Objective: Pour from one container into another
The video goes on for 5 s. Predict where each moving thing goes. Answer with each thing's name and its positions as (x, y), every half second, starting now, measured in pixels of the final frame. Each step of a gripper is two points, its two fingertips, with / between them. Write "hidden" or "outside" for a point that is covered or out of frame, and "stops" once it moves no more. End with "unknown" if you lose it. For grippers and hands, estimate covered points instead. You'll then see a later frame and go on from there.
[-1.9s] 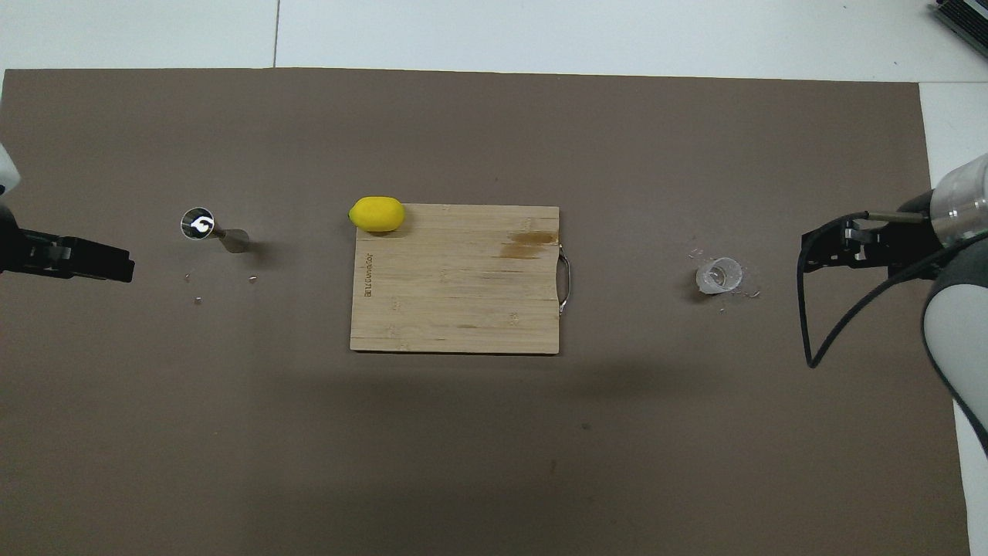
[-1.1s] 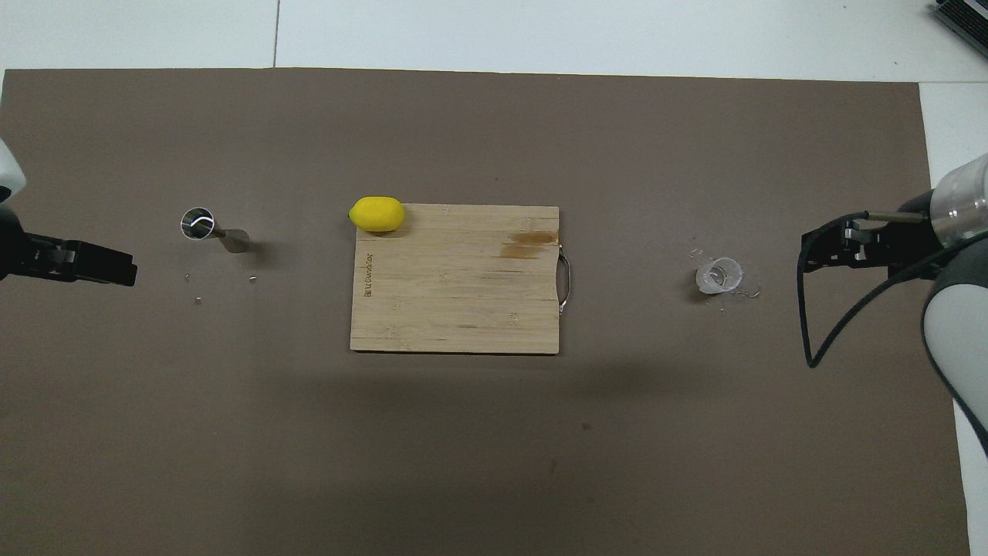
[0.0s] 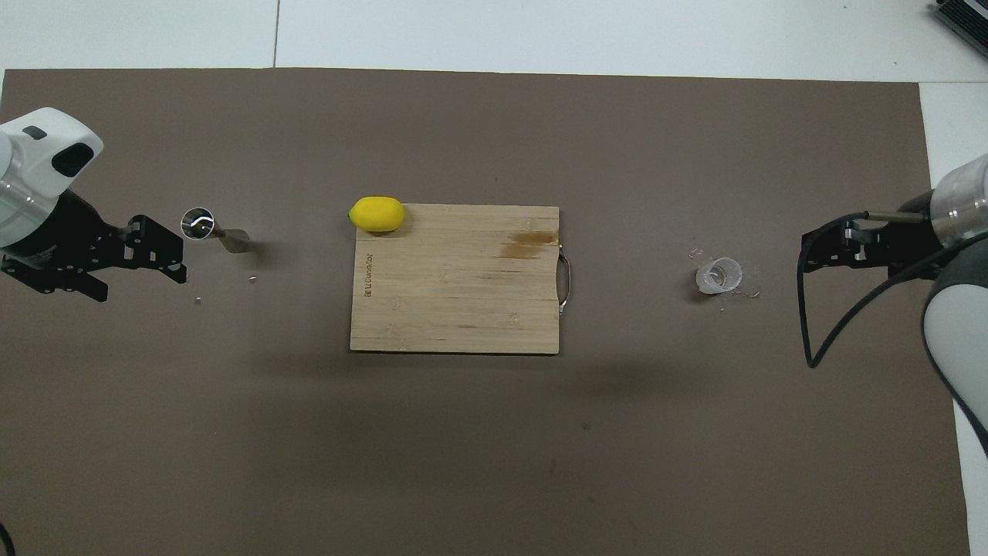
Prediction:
metal jigger: (215, 232) (215, 232) (215, 232) (215, 232) (215, 232) (215, 232) (215, 232) (216, 232) (217, 234) (221, 235) (259, 218)
robot's left gripper: (173, 265)/(101, 290) (143, 224)/(105, 286) (137, 210)/(135, 275) (145, 202)/(158, 257) (163, 200)/(179, 255) (177, 208)/(195, 262) (188, 209)/(205, 262) (196, 209)/(212, 256) (203, 214)/(214, 245) (205, 215)/(215, 242) (247, 197)/(253, 226)

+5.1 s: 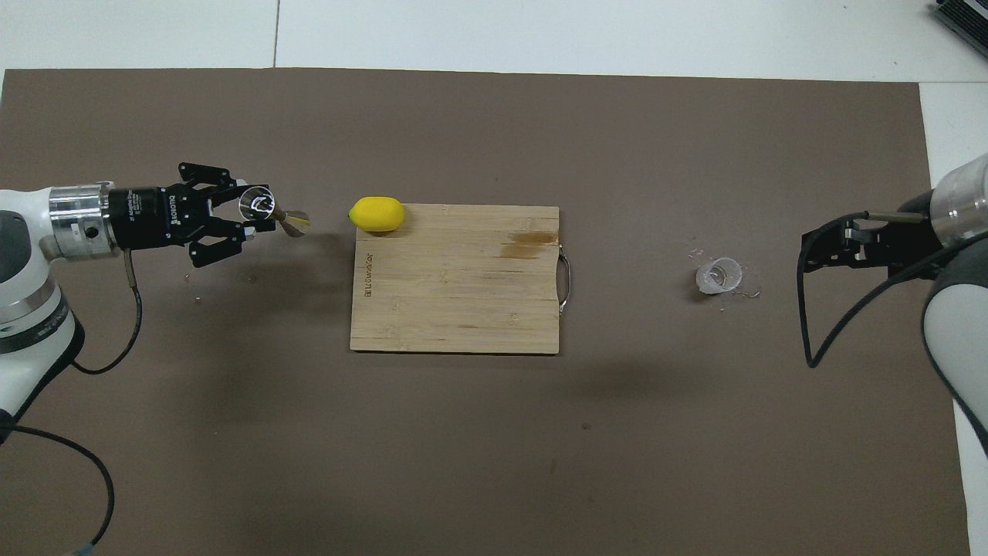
metal jigger: (273, 212) (359, 196) (436, 202) (491, 224) (519, 241) stops
robot's left gripper: (264, 189)/(270, 219) (366, 171)/(374, 203) (439, 180)/(450, 211) (502, 205)/(518, 234) (517, 226)/(534, 251) (520, 227)/(537, 252) (524, 226)/(541, 252) (526, 227)/(543, 253) (526, 227)/(543, 253) (515, 221)/(544, 265) (522, 220)/(552, 270)
robot's right gripper: (888, 273)/(806, 263) (888, 273)/(806, 263) (888, 273)/(806, 263) (888, 273)/(806, 263) (888, 273)/(806, 263) (888, 273)/(806, 263) (886, 272)/(807, 261) (879, 269)/(813, 234) (833, 257)/(795, 205) (789, 254)/(764, 201) (768, 264)/(751, 211)

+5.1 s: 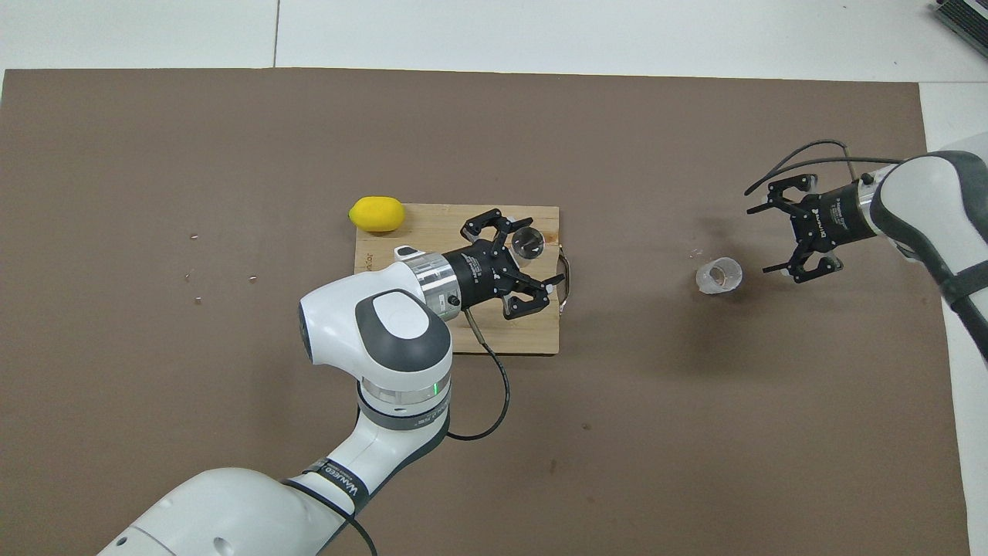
small clear plastic cup: (718, 276) (718, 276) (718, 276) (718, 276) (718, 276) (713, 253) (653, 212) (606, 201) (565, 207) (544, 222) (549, 227)
robot's left gripper: (528, 220)/(558, 271) (520, 193)/(552, 249) (475, 156)/(501, 220) (425, 152)/(422, 219) (359, 137)/(331, 194) (281, 152)/(227, 181) (192, 211)/(121, 210) (133, 253)/(50, 248) (119, 271)/(32, 266) stops
robot's right gripper: (762, 268)/(747, 215) (732, 289)/(719, 239) (724, 300)/(712, 249) (718, 304)/(707, 254) (709, 293)/(703, 266) (704, 270)/(700, 242) (645, 233)/(644, 203) (605, 223)/(605, 192) (566, 230)/(565, 199) (561, 239)/(555, 207) (565, 238)/(558, 207)

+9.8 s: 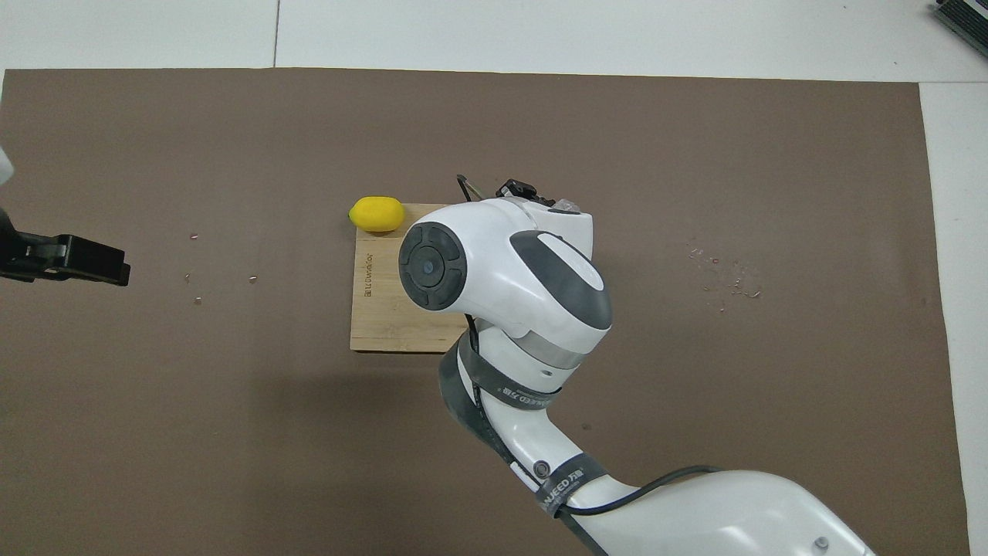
small clear plastic cup: hidden hidden hidden hidden (584, 207) (627, 197) (684, 222) (711, 248) (716, 260) stops
robot's right gripper: (572, 232)/(550, 207) (575, 231)/(554, 205) (576, 236)/(558, 209) (585, 232)/(569, 203) (608, 221)/(597, 191) (651, 217)/(645, 188) (685, 244)/(679, 215) (705, 267)/(701, 239) (705, 277)/(701, 250) (732, 279)/(724, 226) (784, 277)/(753, 228)

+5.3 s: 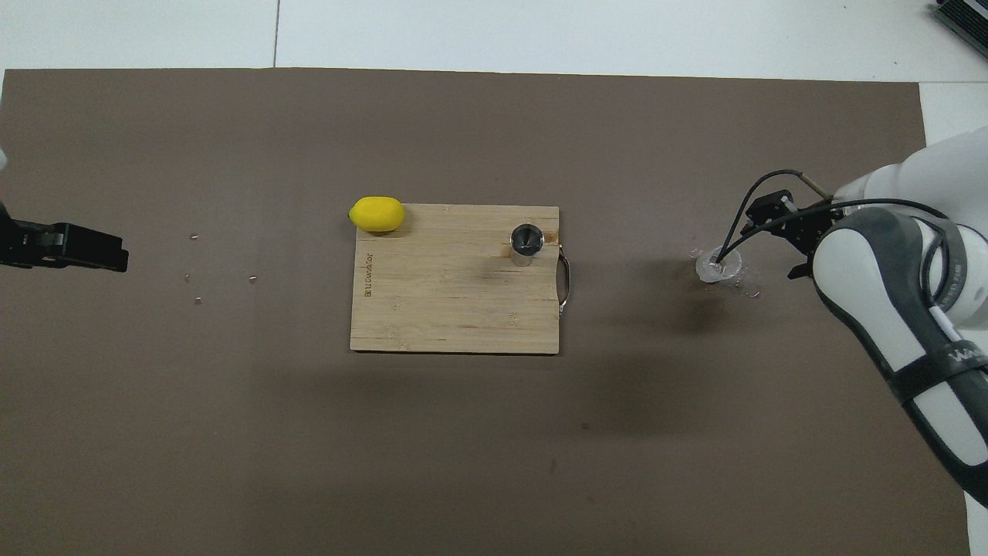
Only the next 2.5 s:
robot's right gripper: (788, 270)/(744, 231) (811, 267)/(745, 245) (877, 241)/(798, 218) (883, 257)/(801, 236) (874, 270)/(795, 253) (882, 278)/(801, 260)

